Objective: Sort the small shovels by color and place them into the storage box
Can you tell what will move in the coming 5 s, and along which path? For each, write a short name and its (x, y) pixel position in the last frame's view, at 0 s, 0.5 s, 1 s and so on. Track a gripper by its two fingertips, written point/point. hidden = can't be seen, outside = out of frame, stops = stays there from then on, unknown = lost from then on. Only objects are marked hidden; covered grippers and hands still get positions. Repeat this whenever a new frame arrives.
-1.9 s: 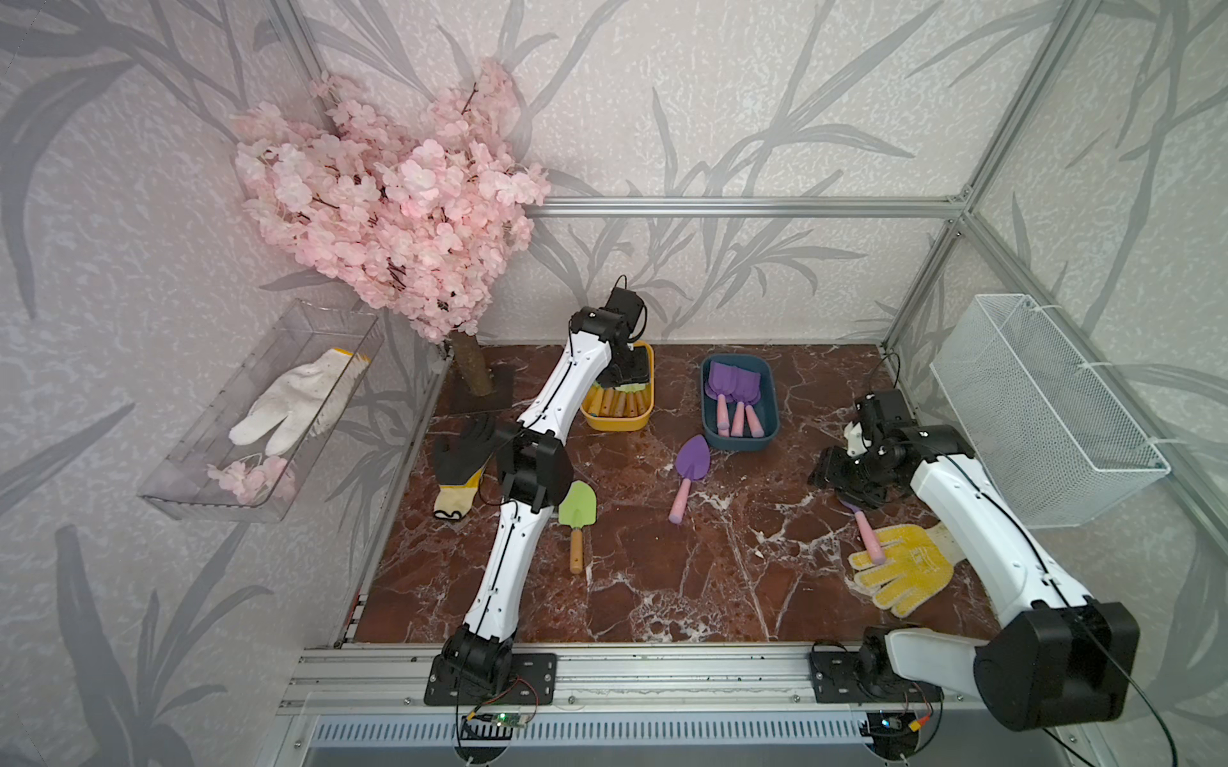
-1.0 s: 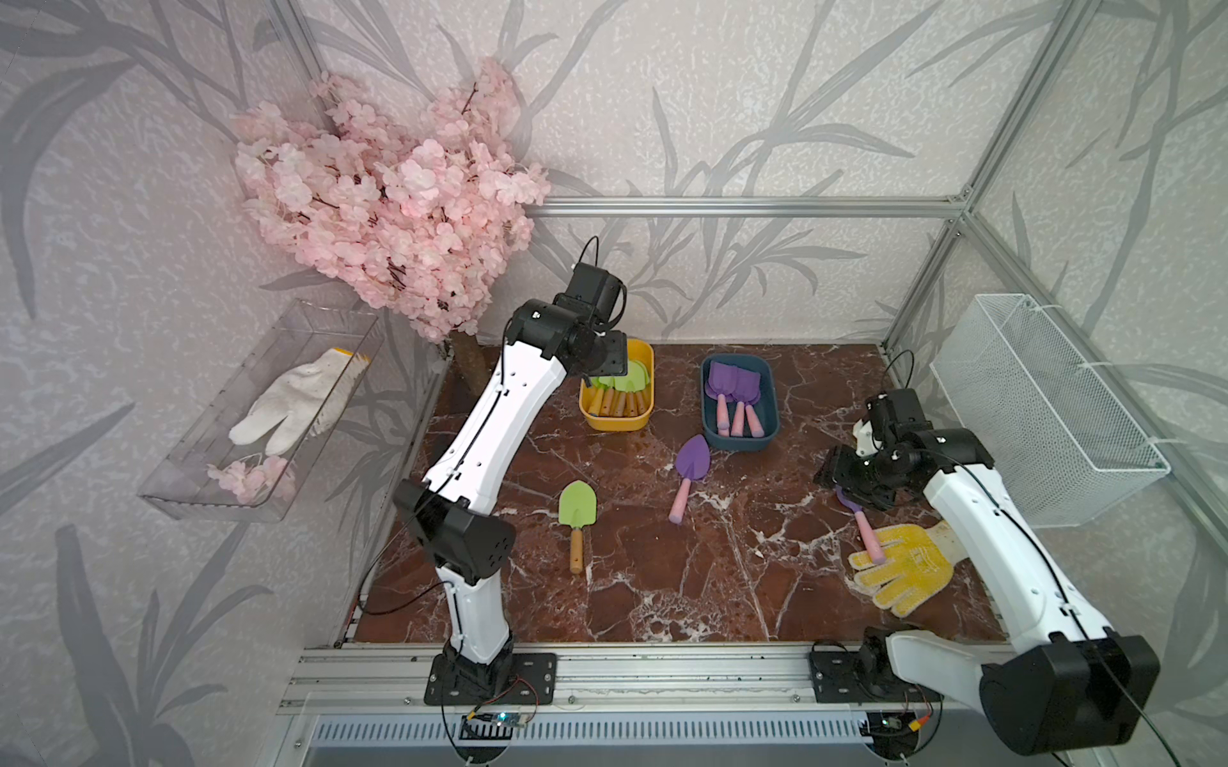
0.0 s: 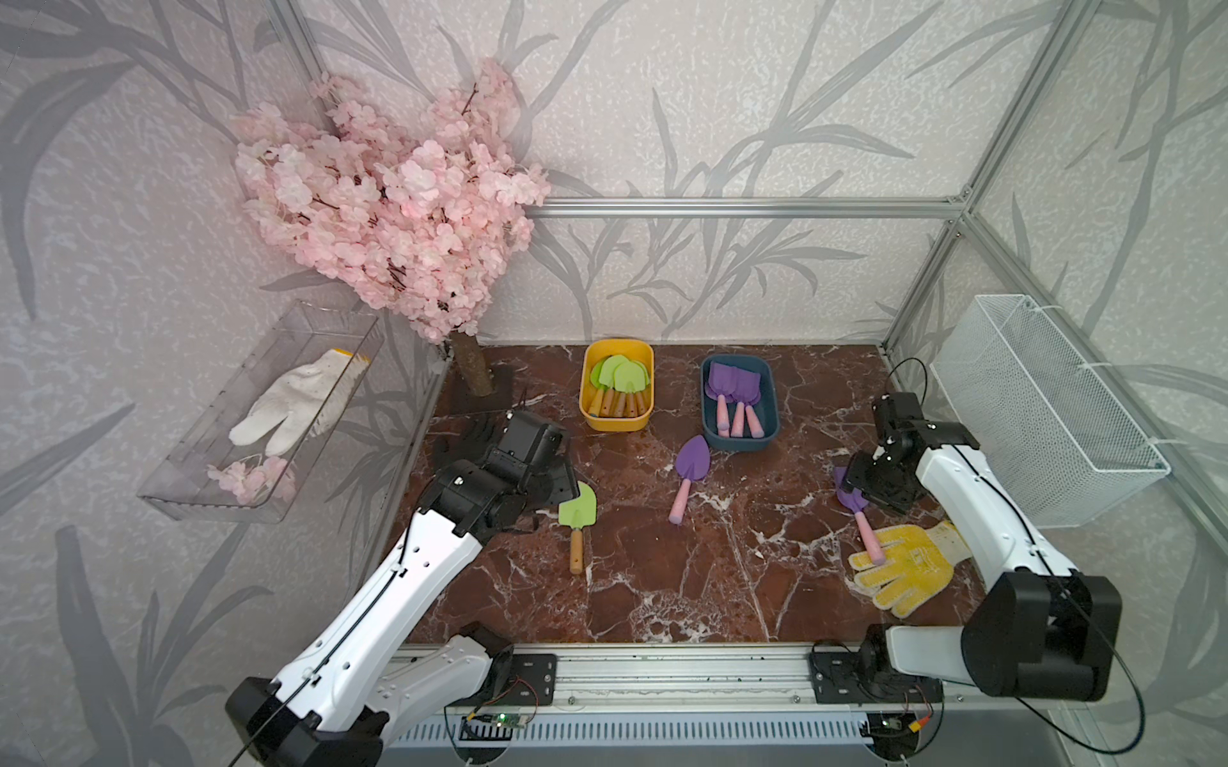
purple square shovel with pink handle: (858, 512) (858, 512) (858, 512) (862, 512) (864, 512) (865, 513) (865, 514) (871, 514) (866, 500) (840, 456) (795, 399)
robot's right gripper: (847, 489)/(879, 505) (853, 505)/(885, 523) (846, 513)/(877, 531) (845, 523)/(872, 539) (851, 524)/(876, 538) (855, 527)/(881, 539) (856, 537)/(876, 546) (859, 537)/(872, 542) (854, 525)/(867, 530) (845, 481)/(858, 485) (799, 407)/(811, 409)

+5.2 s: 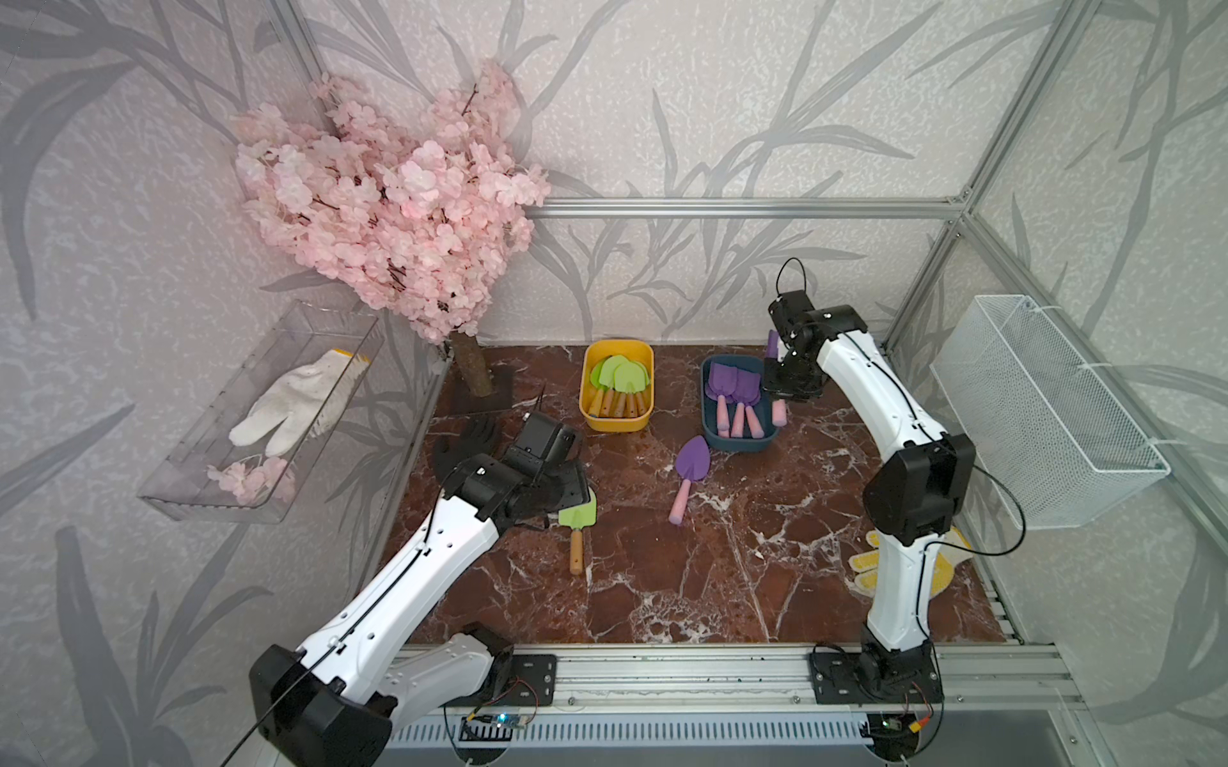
purple square shovel with pink handle: (777, 376) (757, 382) (744, 388) (744, 395) stops
robot's left gripper: (548, 493)/(583, 483) (547, 492)/(583, 482) (547, 492)/(583, 482) (550, 489)/(585, 479) (551, 489)/(586, 480) (551, 490)/(587, 480) (551, 490)/(587, 480) (551, 490)/(587, 480) (555, 499)/(591, 489) (548, 536)/(583, 527) (557, 551)/(590, 545)
robot's right gripper: (772, 397)/(784, 398) (738, 404)/(749, 405) (735, 414)/(746, 415) (734, 416)/(744, 418) (734, 418)/(744, 419) (734, 420)/(745, 422) (731, 416)/(745, 419) (731, 408)/(749, 411) (764, 375)/(786, 378) (771, 447)/(794, 450) (774, 454)/(797, 457)

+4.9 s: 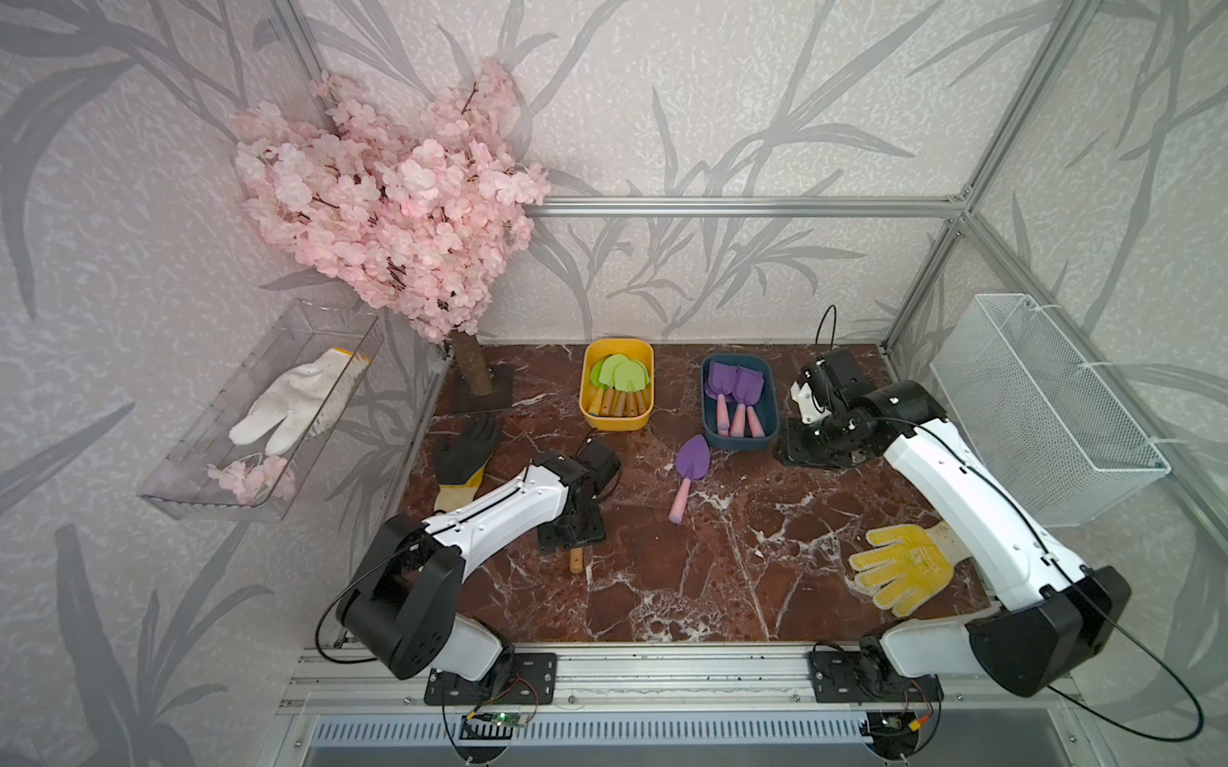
green shovel with wooden handle: (578, 523) (578, 523) (578, 523) (577, 507) (575, 479) (581, 441) (613, 375) (624, 355) (616, 372) (610, 382) (609, 385)
robot's left gripper: (555, 550)/(589, 542) (563, 556)/(590, 551) (567, 560)/(583, 558) (565, 558)/(577, 557) (558, 536)/(570, 535) (568, 473)/(581, 472) (603, 408)/(615, 408) (612, 384)/(622, 384) (607, 396)/(617, 396) stops
robot's right gripper: (774, 455)/(797, 457) (773, 456)/(797, 458) (773, 455)/(796, 458) (772, 453)/(795, 456) (771, 456)/(794, 459) (766, 456)/(789, 459) (763, 457)/(786, 460) (762, 466)/(784, 468) (759, 467)/(782, 469) stops

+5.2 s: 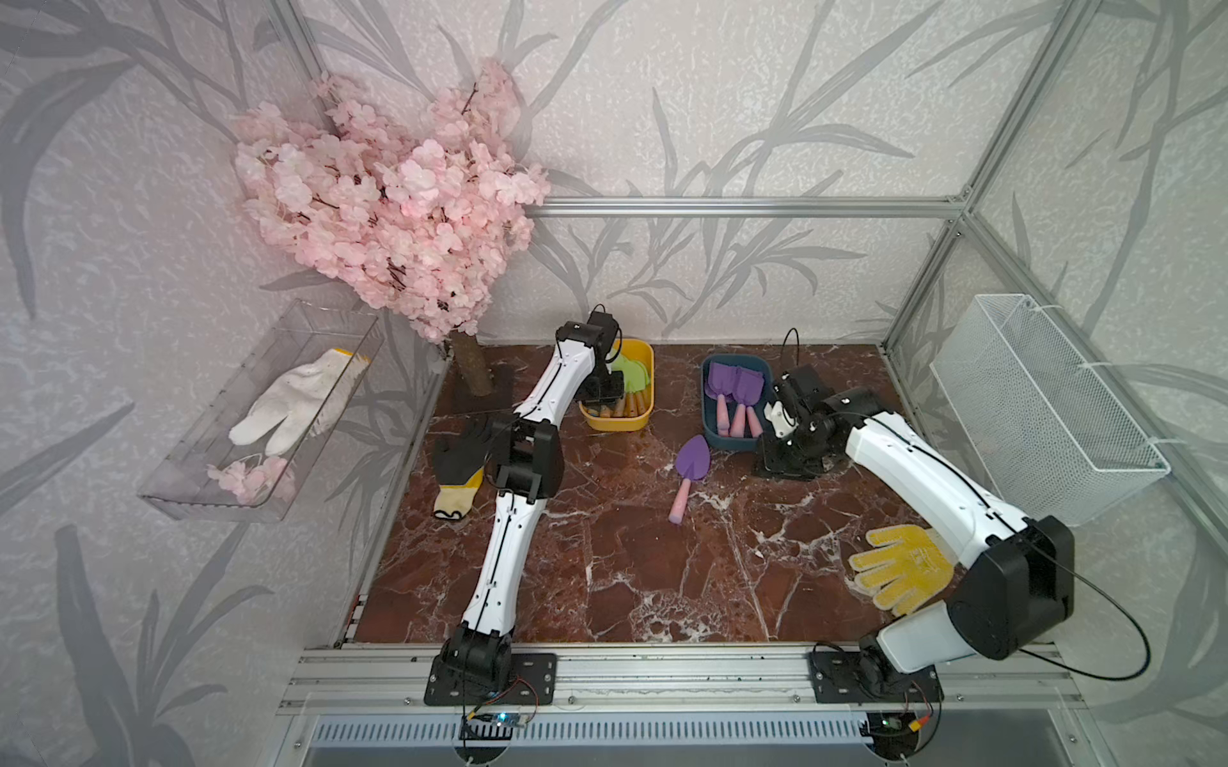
robot's left gripper: (605, 407)/(614, 407) (606, 406)/(615, 405) (606, 407)/(615, 406) (605, 408)/(617, 407) (604, 408)/(617, 407) (601, 408)/(619, 405) (599, 389)/(621, 387) (583, 364)/(611, 362) (537, 443)/(570, 437) (531, 493)/(563, 482) (529, 501)/(562, 489)
robot's right gripper: (752, 472)/(774, 475) (751, 472)/(773, 474) (750, 472)/(772, 474) (750, 472)/(772, 474) (748, 471)/(771, 473) (749, 471)/(771, 473) (747, 468)/(770, 471) (740, 461)/(763, 463) (711, 501)/(737, 504) (684, 513)/(715, 519) (670, 505)/(698, 514)

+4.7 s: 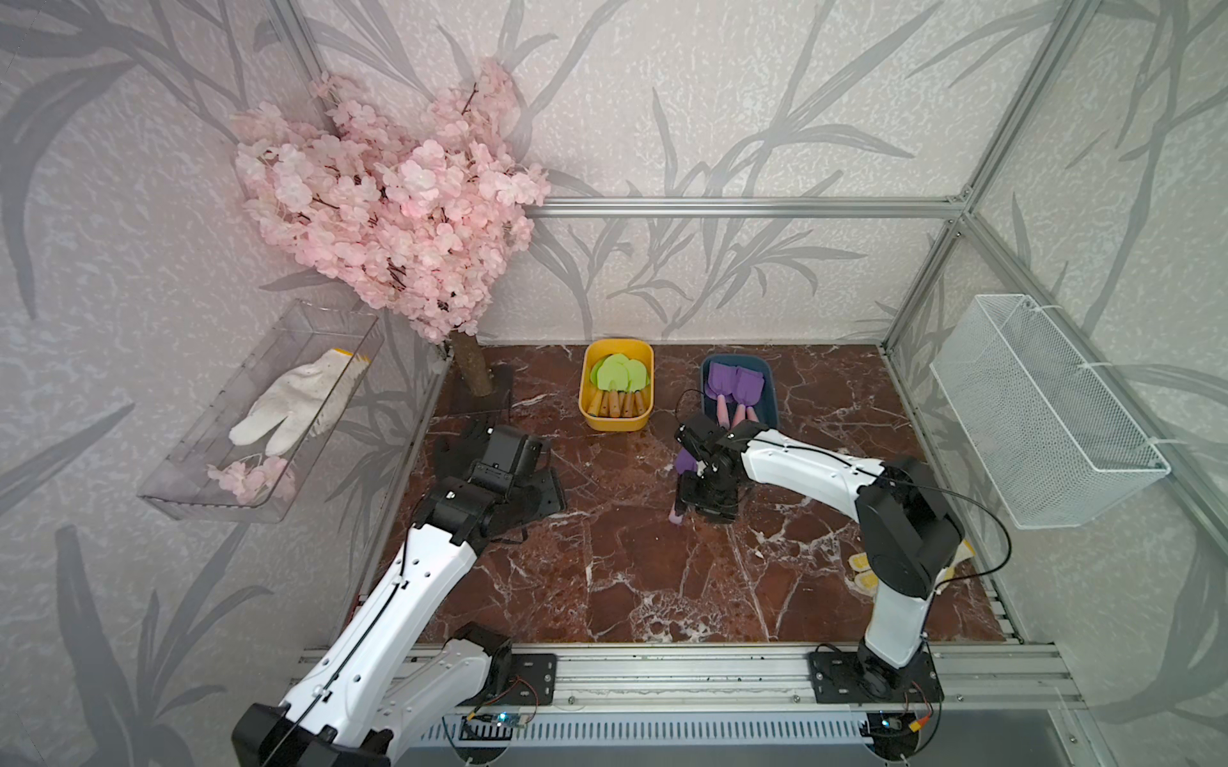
purple pointed shovel with pink handle: (687, 476) (687, 476) (687, 476) (686, 477) (684, 478) (696, 467) (723, 439) (751, 412) (762, 386) (758, 382) (749, 385)
robot's right gripper: (677, 513)/(706, 521) (664, 499)/(692, 509) (667, 503)/(691, 513) (670, 503)/(688, 510) (672, 505)/(684, 509) (673, 511)/(686, 513) (705, 509)/(719, 509) (748, 454)/(761, 455) (763, 417)/(776, 418) (748, 405)/(760, 405) (744, 409)/(755, 410)

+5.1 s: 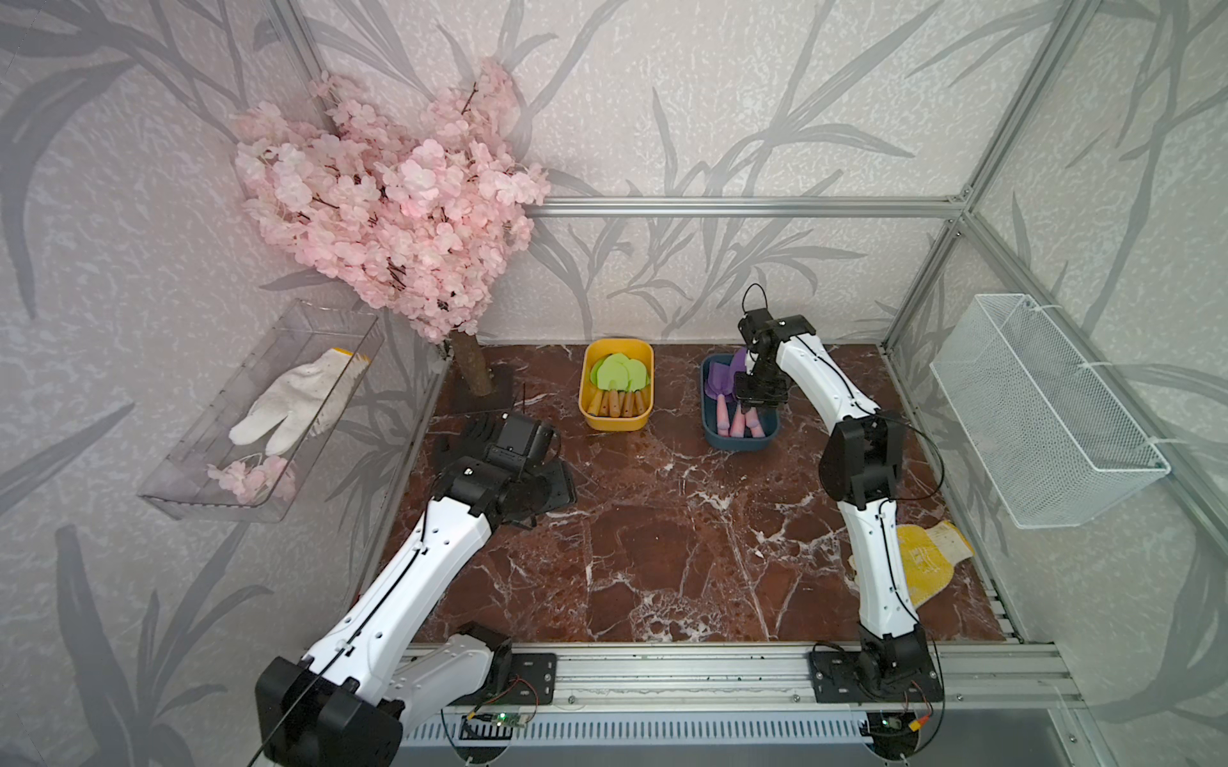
robot's left gripper: (540, 498)/(572, 487) (540, 498)/(572, 487) (539, 498)/(572, 487) (539, 498)/(573, 487) (539, 498)/(572, 488) (539, 499)/(572, 488) (534, 473)/(568, 463) (510, 442)/(558, 436) (470, 444)/(521, 429) (461, 449)/(510, 434) (475, 460)/(522, 449)
robot's right gripper: (743, 410)/(755, 411) (744, 412)/(755, 413) (746, 413)/(757, 414) (746, 416)/(757, 417) (746, 421)/(757, 422) (744, 420)/(762, 421) (751, 397)/(780, 398) (781, 441)/(824, 436) (805, 449)/(854, 447) (797, 443)/(845, 442) (793, 442)/(842, 440)

